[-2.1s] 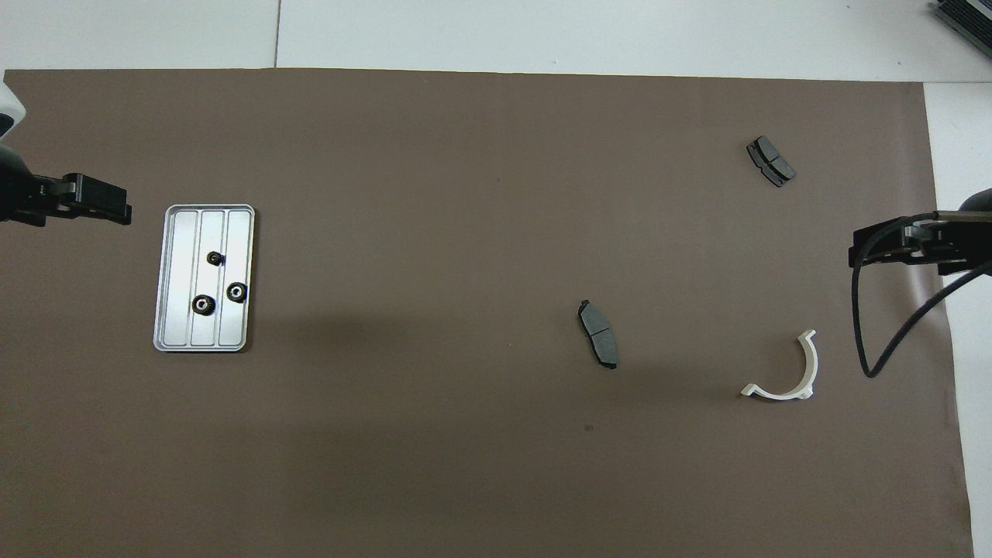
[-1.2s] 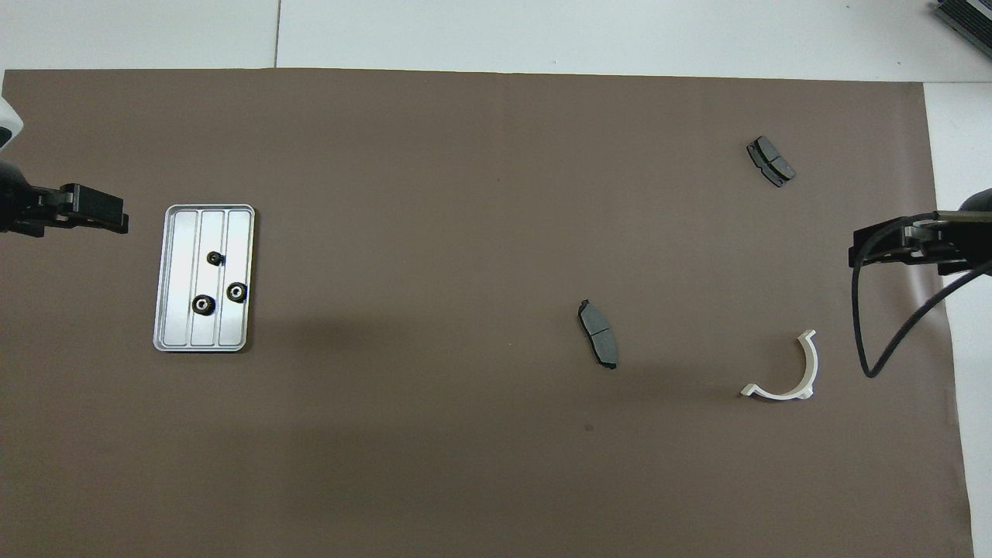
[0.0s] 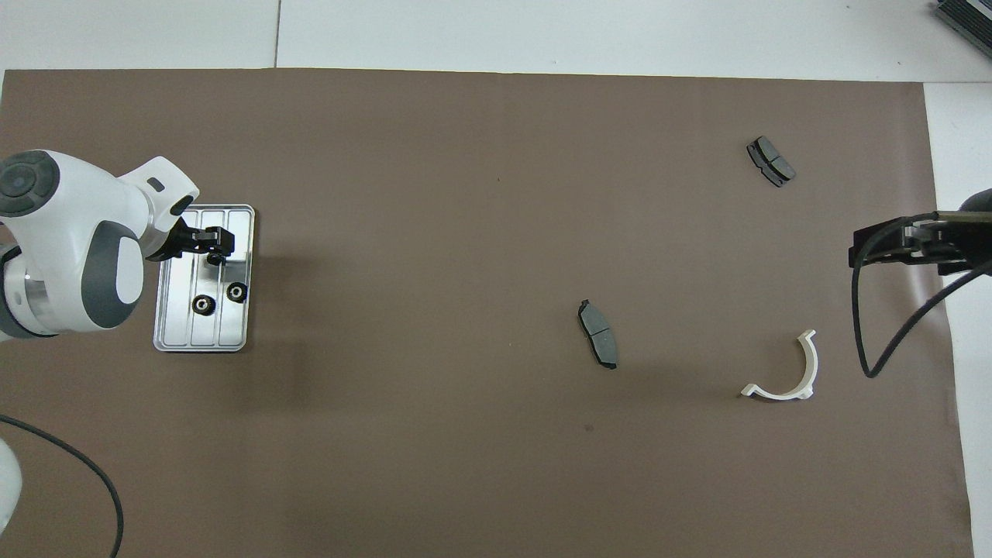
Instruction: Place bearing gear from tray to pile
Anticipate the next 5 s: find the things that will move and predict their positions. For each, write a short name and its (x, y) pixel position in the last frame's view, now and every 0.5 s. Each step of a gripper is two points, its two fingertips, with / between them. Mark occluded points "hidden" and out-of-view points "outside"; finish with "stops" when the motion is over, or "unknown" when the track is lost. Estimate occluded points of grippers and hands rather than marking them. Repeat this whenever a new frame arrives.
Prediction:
small black bearing gear: (215, 257) (215, 257) (215, 257) (216, 257) (222, 251) (252, 226) (308, 228) hidden (471, 305) stops
robot's left gripper: (222, 244)/(176, 246) (221, 254)/(190, 255) (222, 252)/(194, 254) (218, 249)/(203, 250) (218, 245)/(204, 245) (309, 225)/(295, 228) (449, 275)/(435, 278) (489, 280)/(447, 288) (337, 217)/(292, 226) (200, 238)/(157, 229) (197, 275)/(166, 256)
robot's right gripper: (942, 262)/(857, 255) (942, 262)/(857, 255) (942, 262)/(857, 255) (942, 262)/(857, 255) (942, 262)/(857, 255) (942, 262)/(857, 255) (940, 265)/(856, 259) (927, 254)/(845, 248) (811, 237)/(739, 232) (581, 263)/(519, 256) (513, 285)/(457, 280)

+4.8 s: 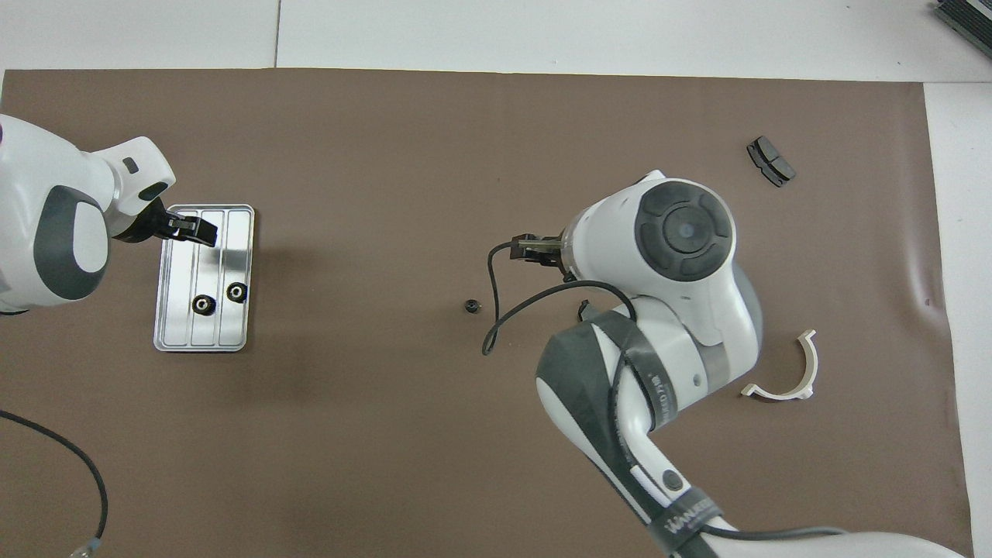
black bearing gear with silver centre: (203, 305) (203, 305) (203, 305) (203, 305) (203, 304) (194, 274) hidden hidden hidden hidden (476, 301)
robot's left gripper: (191, 264)/(157, 246) (214, 301)/(188, 282) (214, 308)/(191, 288) (207, 308)/(187, 290) (201, 305)/(187, 293) (193, 281)/(178, 269) (256, 253)/(235, 249) (280, 253)/(258, 254) (375, 273)/(353, 276) (475, 297)/(455, 301) (491, 288)/(456, 295)
robot's right gripper: (526, 280)/(467, 274) (508, 299)/(454, 298) (494, 308)/(447, 309) (497, 300)/(457, 304) (494, 299)/(459, 302) (491, 300)/(463, 302) (483, 300)/(469, 301) (514, 269)/(500, 269) (638, 209)/(623, 207) (686, 179)/(672, 177) (702, 180)/(689, 178)

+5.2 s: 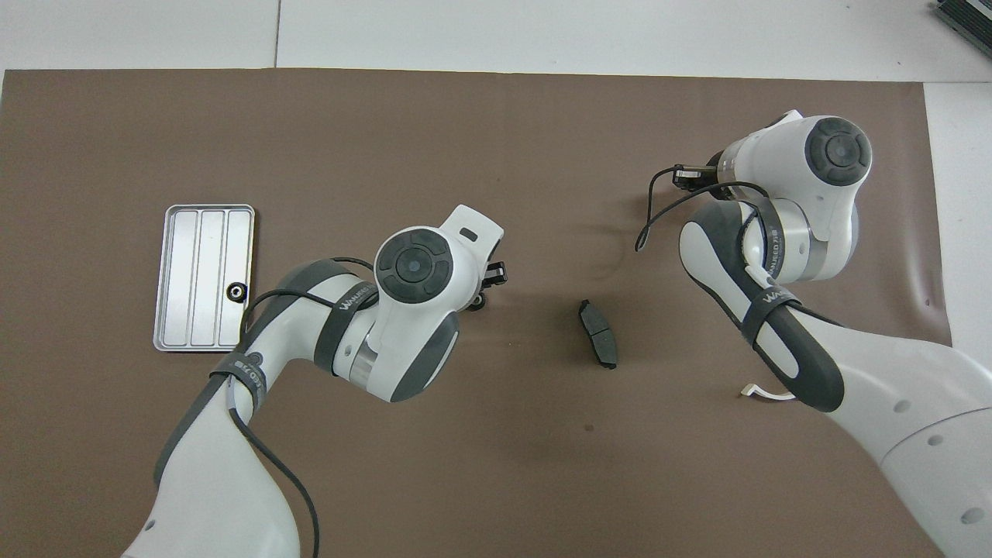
robot's left gripper: (468, 269)/(429, 278) (283, 235)/(246, 230) (226, 249)/(196, 220) (231, 270)/(214, 231) (222, 284)/(216, 241) (217, 299)/(218, 254) (223, 307)/(224, 264) (228, 299)/(229, 268) (233, 294)/(234, 274) (227, 291)/(227, 270) (199, 259)/(195, 238)
robot's right gripper: (701, 184)/(684, 182) (712, 178)/(659, 174) (608, 215)/(552, 207) (510, 273)/(455, 265) (503, 299)/(451, 294) (504, 300)/(454, 295) (489, 295)/(469, 294) (492, 292)/(472, 290) (560, 252)/(538, 248) (714, 214)/(692, 212) (776, 224)/(756, 224)

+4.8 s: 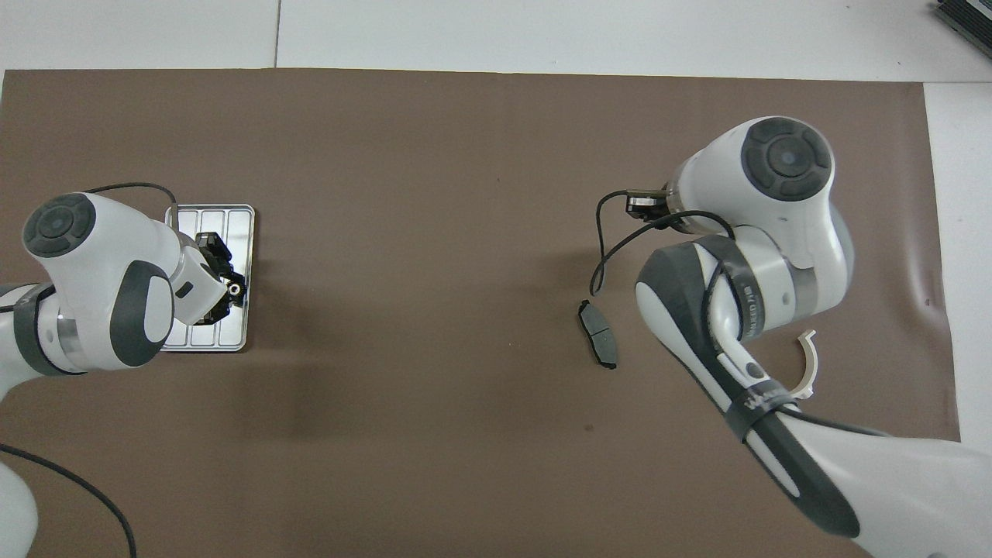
black bearing gear with silver centre: (234, 288) (205, 253) hidden hidden hidden (476, 316) (476, 316) hidden hidden hidden hidden
robot's left gripper: (203, 267)/(202, 246) (237, 253)/(224, 236) (377, 277)/(355, 271) (477, 305)/(456, 304) (495, 300)/(448, 300) (350, 217)/(292, 227) (155, 217)/(86, 225) (89, 248)/(4, 255) (96, 237)/(13, 244) (142, 233)/(62, 235) (138, 233)/(59, 235)
robot's right gripper: (771, 220)/(750, 220) (759, 222)/(739, 221) (769, 215)/(729, 215) (794, 198)/(736, 199) (744, 211)/(684, 207) (614, 243)/(556, 234) (518, 284)/(463, 275) (506, 301)/(452, 295) (503, 313)/(451, 307) (499, 314)/(460, 309) (499, 316)/(461, 311)

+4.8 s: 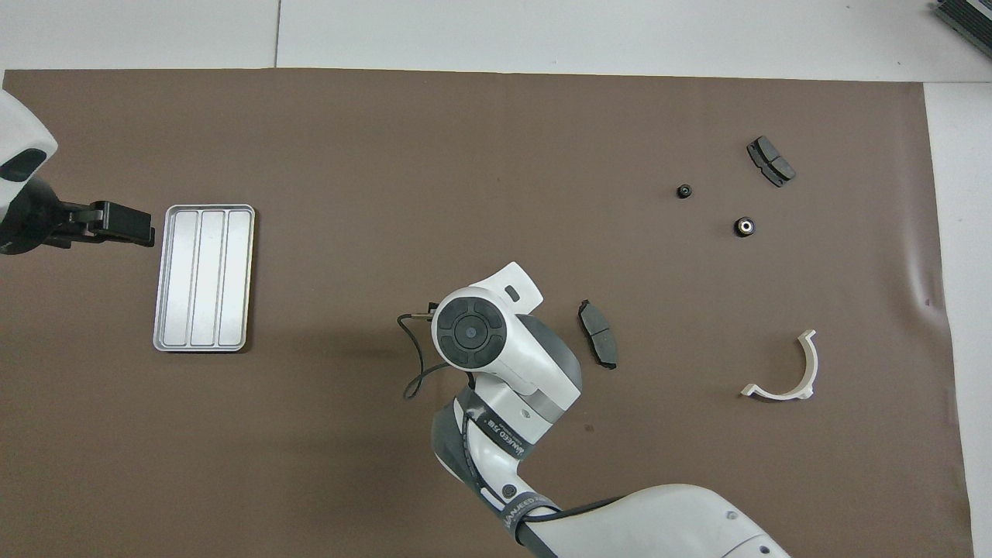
robot's right gripper: (499, 315)/(461, 311) (497, 318)/(459, 313) (490, 318)/(464, 315) (486, 318)/(466, 315) (556, 286)/(534, 282) (693, 254)/(671, 252) (726, 283)/(706, 282) (724, 292)/(693, 290) (765, 245)/(707, 241) (840, 227)/(770, 220) (937, 264)/(851, 253)

